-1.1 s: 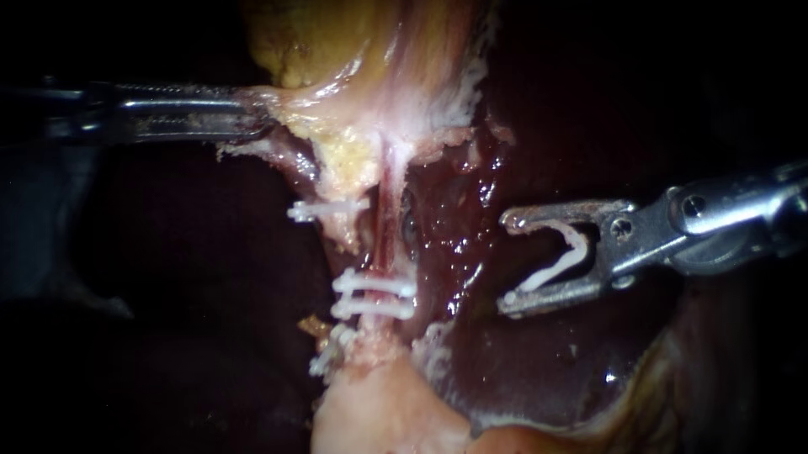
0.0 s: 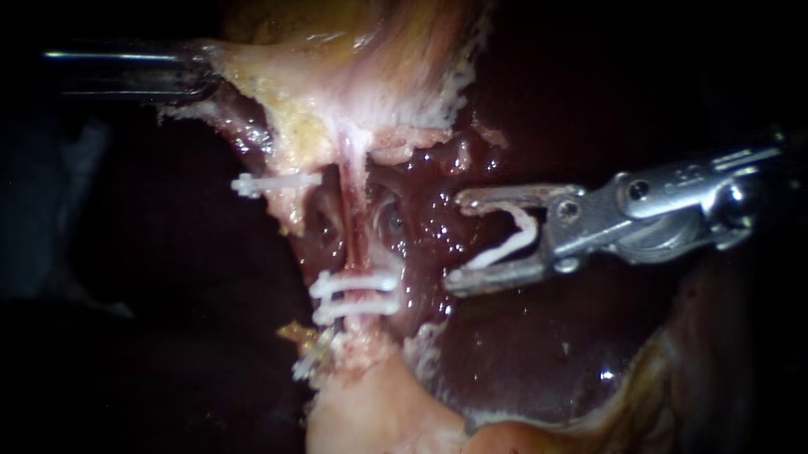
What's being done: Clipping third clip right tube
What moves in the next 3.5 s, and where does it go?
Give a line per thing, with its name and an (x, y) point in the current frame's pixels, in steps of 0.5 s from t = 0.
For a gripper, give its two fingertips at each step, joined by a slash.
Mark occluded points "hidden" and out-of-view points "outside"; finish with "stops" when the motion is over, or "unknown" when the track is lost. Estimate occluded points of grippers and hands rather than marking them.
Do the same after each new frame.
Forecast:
white plastic clip: (504, 237) (428, 226) (374, 217) (344, 221) (347, 226) (349, 222) (348, 214) (351, 207)
right gripper: (457, 199)/(447, 284) (389, 193)/(370, 266) (348, 189)/(316, 257) (306, 198)/(279, 262) (286, 206)/(273, 271) (288, 207)/(278, 259) (287, 210)/(279, 232) (288, 201)/(282, 217)

